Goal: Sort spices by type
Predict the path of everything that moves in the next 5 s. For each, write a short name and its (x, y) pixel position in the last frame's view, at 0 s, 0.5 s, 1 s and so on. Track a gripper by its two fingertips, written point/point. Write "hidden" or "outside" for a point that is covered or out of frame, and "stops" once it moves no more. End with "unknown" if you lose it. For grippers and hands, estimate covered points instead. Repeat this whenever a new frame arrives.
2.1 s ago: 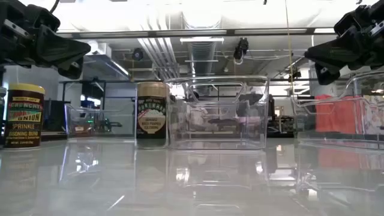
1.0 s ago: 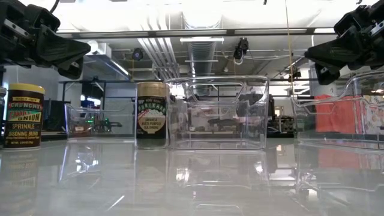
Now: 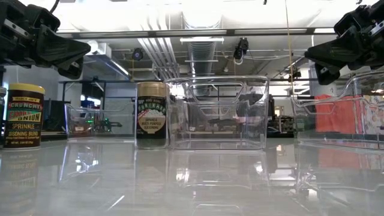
robot's right gripper: (309, 60)/(307, 61) (309, 59)/(307, 61) (309, 60)/(307, 61) (309, 59)/(307, 61) (309, 59)/(307, 61) (309, 60)/(307, 61) (307, 49)/(306, 52) (297, 18)/(296, 21) (261, 63)/(266, 67) (260, 89)/(271, 89) (275, 99)/(294, 98)

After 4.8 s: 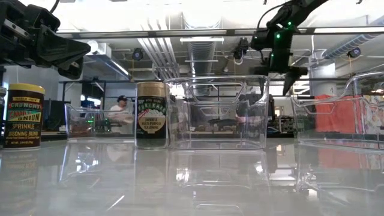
green-label spice jar: (302, 122) (302, 122) (302, 122) (302, 122) (302, 122) (303, 121) (289, 101) (270, 76) (252, 52) (255, 19) (312, 25)
robot's right gripper: (265, 96)/(282, 96) (285, 99)/(305, 97) (287, 108)/(308, 106) (293, 115)/(311, 111) (295, 115)/(310, 113) (297, 115)/(308, 113) (289, 102)/(300, 100) (263, 70)/(276, 71) (251, 38)/(263, 44) (255, 3)/(265, 14) (307, 6)/(318, 16)

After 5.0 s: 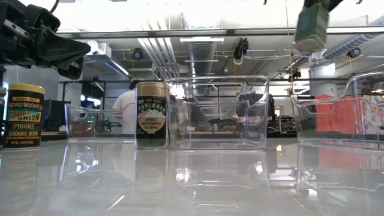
green-label spice jar: (312, 25) (326, 50) (336, 74) (328, 96) (321, 112) (313, 116) (312, 118) stops
robot's right gripper: (307, 6)/(318, 16) (328, 25)/(345, 30) (331, 65)/(350, 64) (324, 93)/(343, 90) (311, 99)/(328, 96) (305, 107)/(322, 105) (303, 106)/(320, 104) (300, 106)/(321, 104) (299, 106)/(323, 103) (291, 85)/(319, 82) (260, 60)/(281, 64)

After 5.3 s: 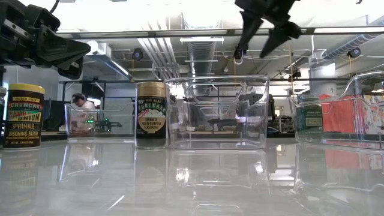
furikake jar with gold lid: (152, 115) (152, 115) (152, 115) (152, 115) (152, 115) (152, 115) (152, 115) (146, 92) (159, 54) (202, 53) (196, 94)
robot's left gripper: (87, 48)/(87, 48) (90, 42)/(90, 42) (90, 37)/(90, 37) (90, 37)/(90, 37) (91, 43)/(91, 43) stops
robot's right gripper: (241, 49)/(259, 57) (222, 33)/(237, 46) (178, 19)/(192, 37) (144, 30)/(156, 46) (140, 57)/(151, 68) (145, 78)/(152, 86) (146, 95)/(153, 100) (141, 88)/(148, 94) (159, 14)/(170, 31) (197, 40)/(205, 50) (193, 85)/(200, 90)

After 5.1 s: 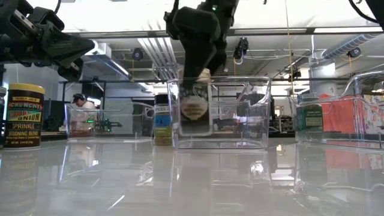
furikake jar with gold lid: (195, 103) (194, 108) (193, 112) stops
robot's left gripper: (91, 44)/(91, 44) (91, 44)/(91, 44) (91, 44)/(91, 44) (91, 44)/(91, 44) (91, 44)/(91, 44) (91, 44)/(91, 44) (91, 40)/(91, 40) (95, 25)/(95, 25) (123, 41)/(122, 38) (147, 55)/(141, 48) (163, 85)/(154, 80)
robot's right gripper: (188, 83)/(195, 89) (186, 92)/(195, 97) (184, 90)/(193, 97) (180, 85)/(191, 93) (167, 54)/(179, 64) (160, 62)/(171, 69) (156, 79)/(167, 85) (159, 61)/(170, 71) (168, 30)/(180, 41) outside/(194, 12) outside/(217, 2)

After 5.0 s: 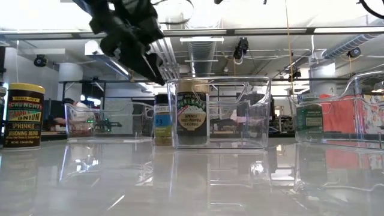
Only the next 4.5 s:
blue-label spice jar with black cap: (164, 119) (164, 119) (164, 119) (161, 116) (154, 106) (146, 96) (142, 98) (138, 100) (134, 102) (134, 110)
robot's left gripper: (163, 85)/(154, 80) (166, 92)/(155, 88) (171, 89)/(157, 87) (174, 103)/(160, 101) (174, 105)/(165, 103) (155, 79)/(147, 73) (135, 55)/(131, 51) (130, 75)/(128, 74) (139, 92)/(135, 91) (139, 101)/(135, 100)
robot's right gripper: outside/(217, 2) outside/(219, 0) outside/(219, 1) outside outside outside outside outside outside outside

